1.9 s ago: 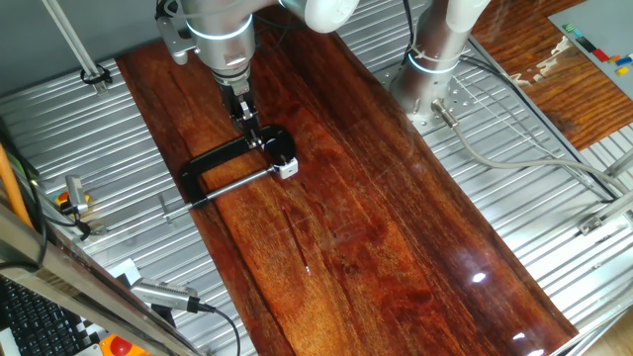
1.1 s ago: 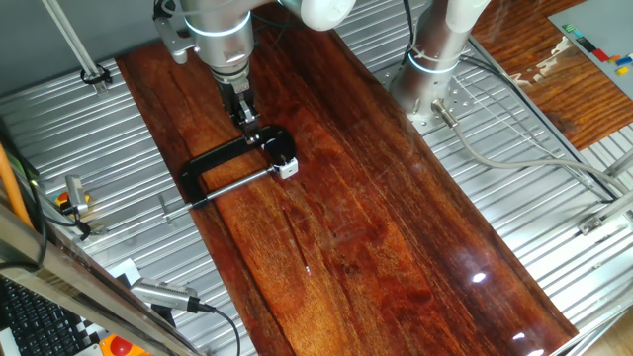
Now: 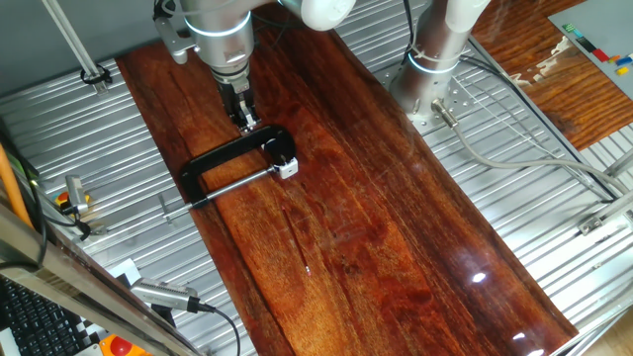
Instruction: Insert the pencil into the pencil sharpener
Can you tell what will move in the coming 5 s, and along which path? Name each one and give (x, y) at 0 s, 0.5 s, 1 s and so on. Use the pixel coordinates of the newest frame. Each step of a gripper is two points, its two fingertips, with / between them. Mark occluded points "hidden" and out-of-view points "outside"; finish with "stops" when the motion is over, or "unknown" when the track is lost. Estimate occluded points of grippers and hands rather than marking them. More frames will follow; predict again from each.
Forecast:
gripper: (245, 131)/(245, 131) (245, 132)/(245, 132) (245, 131)/(245, 131) (246, 131)/(246, 131) (248, 137)/(248, 137) (250, 147)/(250, 147) (250, 148)/(250, 148) (249, 148)/(249, 148) (256, 166)/(256, 166) (259, 171)/(259, 171) (260, 175)/(260, 175)

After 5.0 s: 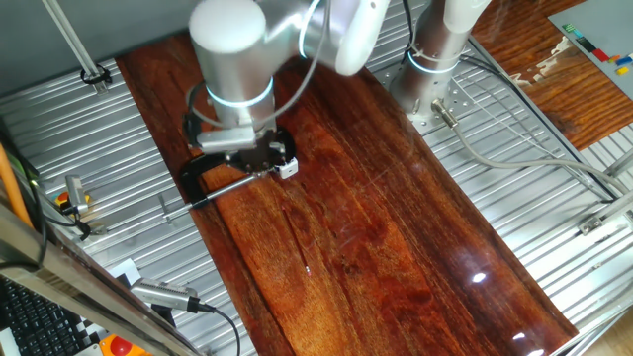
gripper: (260, 174)/(260, 174) (274, 201)/(263, 203) (280, 205)/(262, 208) (277, 209)/(268, 211) (292, 229)/(275, 233) (296, 233)/(279, 238) (293, 234)/(284, 237) (295, 238)/(287, 241) stops

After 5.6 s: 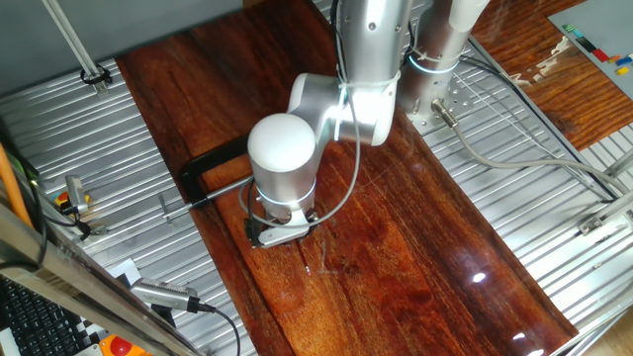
red pencil: (296, 240) (296, 240) (296, 240) (297, 240) (299, 237) (305, 230) (312, 225) (312, 226) (324, 226) (329, 221) (328, 222)
gripper: (298, 240)/(291, 243) (301, 241)/(293, 244) (302, 243)/(294, 246) (300, 245)/(298, 246) (302, 243)/(300, 244) (310, 232)/(308, 233) (314, 229)/(312, 230) (314, 228)/(312, 229) (326, 232)/(324, 233) (333, 223)/(331, 224) (333, 224)/(331, 225)

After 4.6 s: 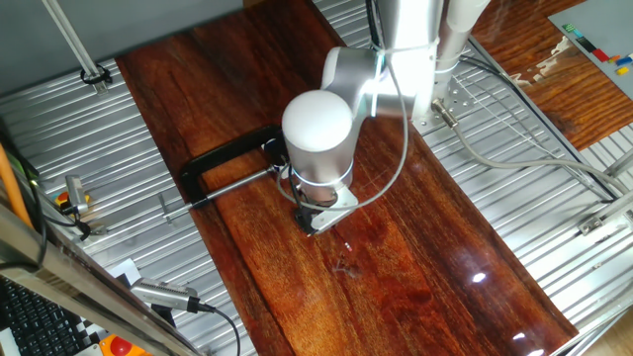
red pencil: (329, 221) (328, 222) (328, 220) (327, 214) (324, 211) (321, 209) (318, 206) stops
gripper: (333, 223)/(331, 225) (333, 224)/(331, 225) (332, 224)/(330, 226) (331, 217)/(329, 218) (327, 211)/(326, 213) (323, 211)/(321, 212) (321, 209)/(319, 211) stops

